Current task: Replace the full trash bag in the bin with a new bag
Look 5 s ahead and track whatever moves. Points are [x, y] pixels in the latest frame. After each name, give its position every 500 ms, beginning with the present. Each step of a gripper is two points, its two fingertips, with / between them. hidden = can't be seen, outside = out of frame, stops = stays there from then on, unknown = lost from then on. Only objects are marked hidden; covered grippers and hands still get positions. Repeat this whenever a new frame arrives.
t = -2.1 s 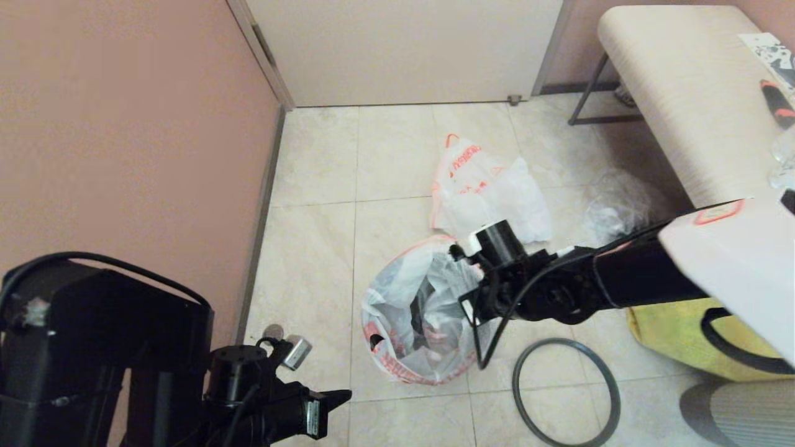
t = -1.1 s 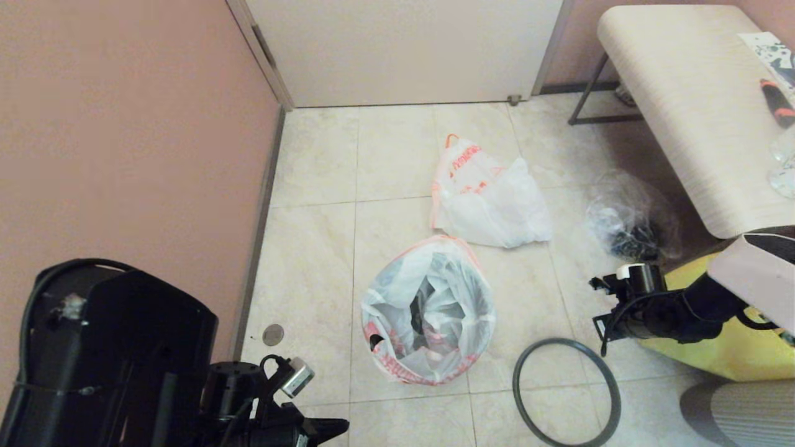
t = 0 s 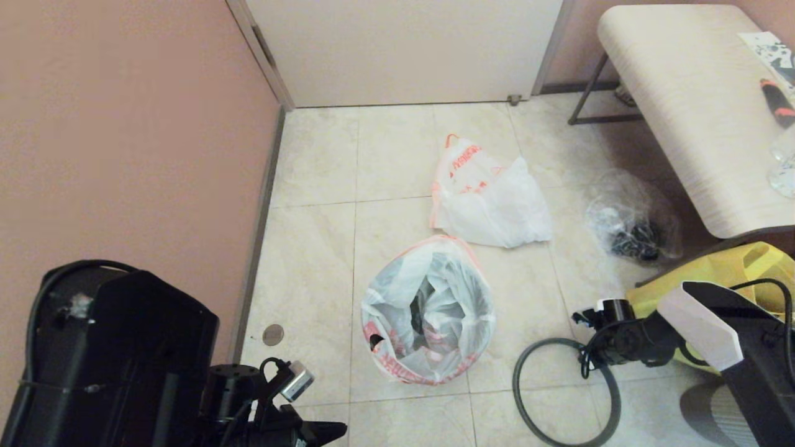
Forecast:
gray bin rim ring: [566, 392] [551, 379] [566, 340] [594, 223] [524, 233] [434, 276] [430, 304] [428, 314] [428, 314] [428, 312] [421, 312]
robot's right gripper: [584, 357]/[609, 349] [597, 359]/[598, 358] [620, 331]/[621, 330] [668, 211]/[669, 210] [592, 190]/[593, 190] [498, 266]/[499, 266] [496, 292]/[497, 292] [498, 304]/[499, 304] [497, 303]/[498, 303] [489, 299]/[489, 299] [489, 292]/[490, 292]

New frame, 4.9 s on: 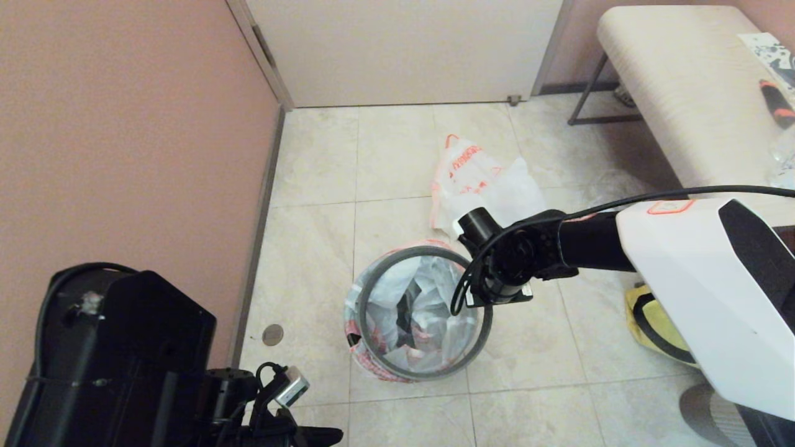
gray bin rim ring: [425, 312] [412, 312] stops
robot's left gripper: [340, 436]/[340, 436] [340, 436]/[340, 436] [340, 435]/[340, 436] [340, 435]/[340, 436] [340, 435]/[340, 436] [340, 435]/[340, 436] [337, 425]/[338, 426] [344, 331]/[345, 332] [358, 318]/[359, 318] [361, 320]/[362, 321] [354, 284]/[355, 284]
robot's right gripper: [490, 294]/[491, 294] [477, 294]/[478, 294] [472, 299]/[473, 299] [475, 295]/[476, 295] [471, 298]/[472, 297] [457, 299]/[480, 292] [442, 302]/[481, 298] [458, 297]/[459, 297] [447, 309]/[447, 309] [449, 320]/[449, 320] [448, 293]/[449, 293]

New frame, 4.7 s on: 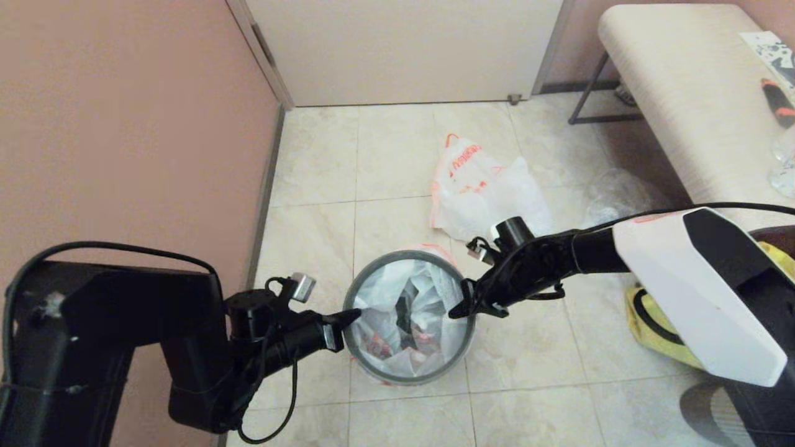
robot's left gripper: [359, 312]/[360, 312] [336, 253]/[337, 254] [227, 271]/[229, 271] [48, 323]/[50, 323] outside [14, 419]/[15, 419] outside outside outside outside outside
robot's right gripper: [449, 313]/[450, 313] [471, 268]/[471, 268] [659, 288]/[661, 288] outside outside outside outside outside stops

